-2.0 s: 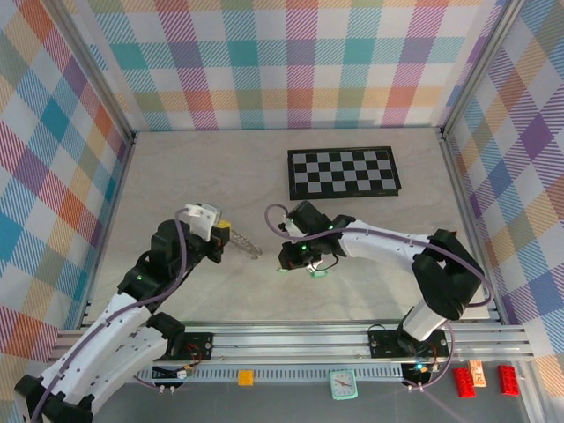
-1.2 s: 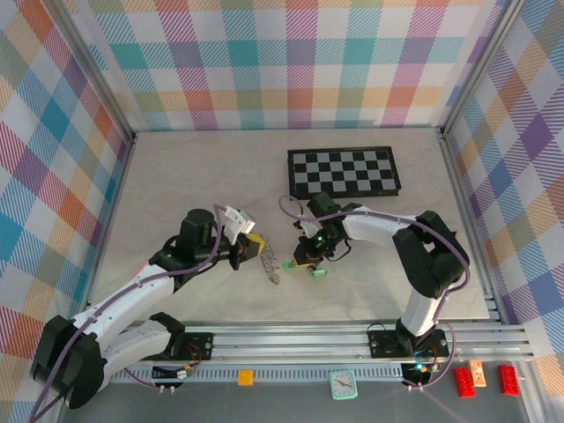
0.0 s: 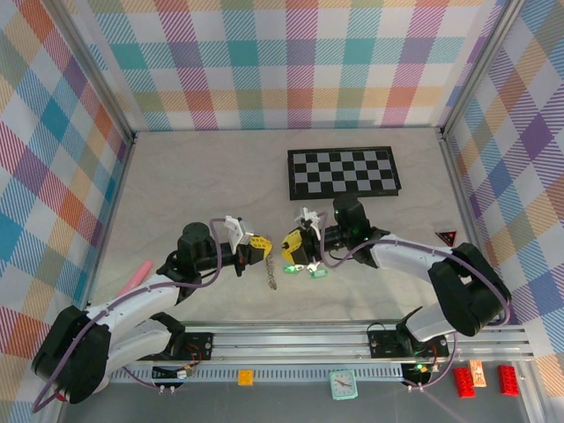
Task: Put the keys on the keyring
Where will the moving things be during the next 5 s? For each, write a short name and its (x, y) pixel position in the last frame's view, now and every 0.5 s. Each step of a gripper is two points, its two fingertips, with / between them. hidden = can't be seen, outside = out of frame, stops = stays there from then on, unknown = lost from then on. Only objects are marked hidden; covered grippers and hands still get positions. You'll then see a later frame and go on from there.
robot's left gripper: (272, 246)/(272, 246) (274, 246)/(274, 246) (274, 245)/(274, 245) (272, 247)/(274, 252) (270, 254)/(273, 260) (271, 255)/(273, 260) (273, 257)/(273, 257) (273, 257)/(273, 257) (275, 258)/(275, 258) (272, 254)/(274, 260) (273, 258)/(275, 263)
robot's right gripper: (282, 256)/(282, 247) (275, 255)/(275, 249) (274, 250)/(274, 250) (277, 257)/(277, 256) (278, 258)/(277, 258) (276, 259)/(276, 259) (278, 263)/(278, 253) (278, 260)/(278, 252) (277, 260)/(277, 255) stops

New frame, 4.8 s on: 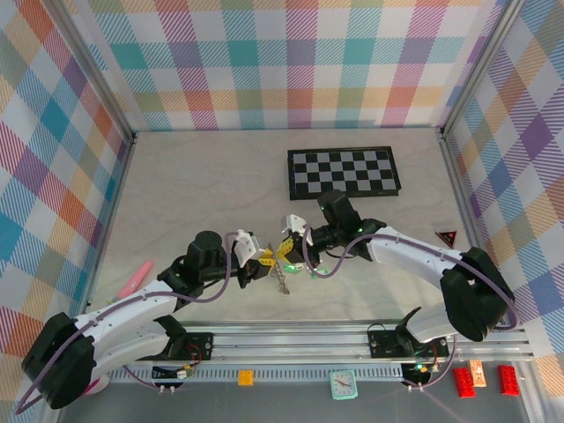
robot's right gripper: (278, 256)/(278, 256) (276, 260)/(276, 260) (276, 261)/(276, 260) (278, 260)/(278, 248) (299, 240)/(307, 235) (295, 267)/(305, 264) (290, 270)/(302, 268) (290, 270)/(302, 268) (296, 270)/(305, 268) stops

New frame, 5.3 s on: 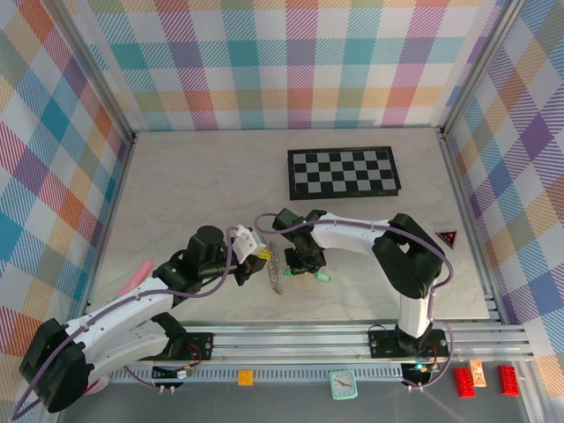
key with green tag: (293, 270) (293, 270) (293, 269) (293, 270) (293, 270) (293, 270) (293, 270) (294, 270) hidden hidden (278, 256)
robot's right gripper: (299, 273)/(303, 272) (299, 272)/(304, 272) (300, 271)/(304, 270) (301, 269)/(304, 268) (301, 269)/(304, 268) (301, 269)/(304, 268) (301, 269)/(304, 268) (302, 269)/(303, 269) (304, 248)/(304, 248) (287, 244)/(287, 243) (279, 251)/(279, 251)

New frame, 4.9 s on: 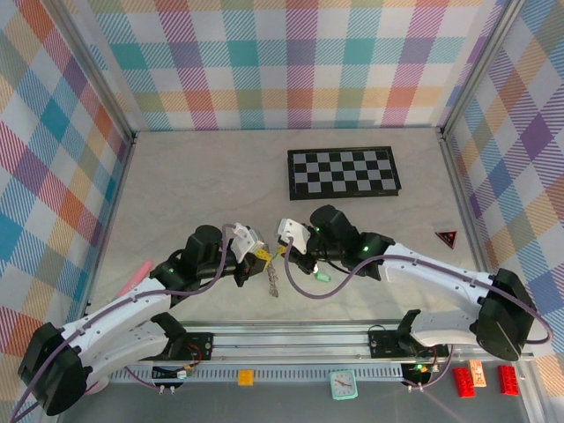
robot's right gripper: (280, 251)/(280, 250) (277, 254)/(277, 253) (275, 255)/(275, 254) (279, 257)/(279, 257) (279, 264)/(280, 264) (277, 259)/(277, 258) (278, 256)/(278, 256) (278, 255)/(279, 254) (276, 253)/(276, 252) (278, 252)/(278, 252) (278, 250)/(285, 244)

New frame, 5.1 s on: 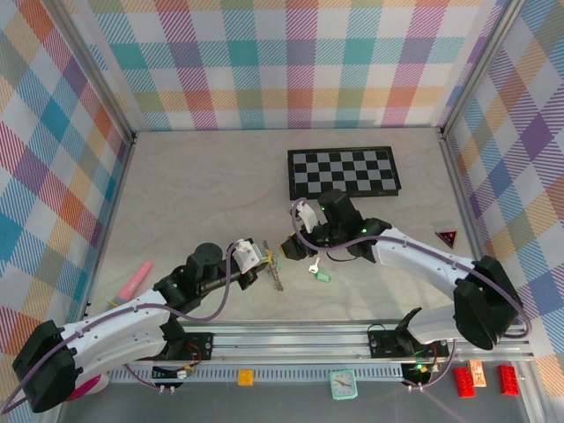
key with green tag: (276, 262) (277, 263) (279, 264) (280, 265) (280, 266) (280, 267) (283, 263) hidden (283, 268) stops
robot's left gripper: (271, 254)/(271, 254) (275, 256)/(275, 256) (276, 259)/(276, 259) (276, 259)/(276, 259) (276, 260)/(276, 260) (276, 259)/(276, 259) (273, 253)/(277, 261) (275, 255)/(278, 261) (277, 261)/(277, 261) (280, 260)/(280, 260) (277, 253)/(281, 261)
robot's right gripper: (279, 249)/(287, 242) (282, 260)/(283, 249) (283, 262)/(283, 256) (282, 261)/(282, 261) (281, 264)/(281, 255) (279, 260)/(279, 260) (281, 255)/(281, 254) (282, 261)/(282, 261) (285, 266)/(285, 254) (282, 263)/(282, 258) (284, 260)/(284, 260)

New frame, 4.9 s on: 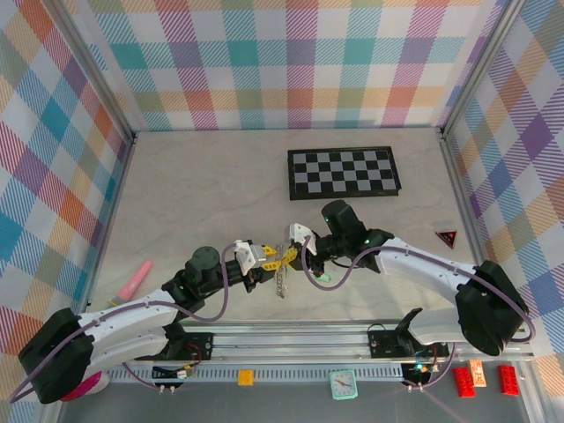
robot's left gripper: (277, 254)/(281, 262) (279, 259)/(281, 263) (280, 264)/(280, 264) (281, 263)/(281, 263) (279, 258)/(282, 266) (282, 264)/(282, 264) (282, 269)/(282, 269) (283, 268)/(283, 268) (281, 262)/(283, 268) (282, 270)/(282, 270) (280, 269)/(280, 269)

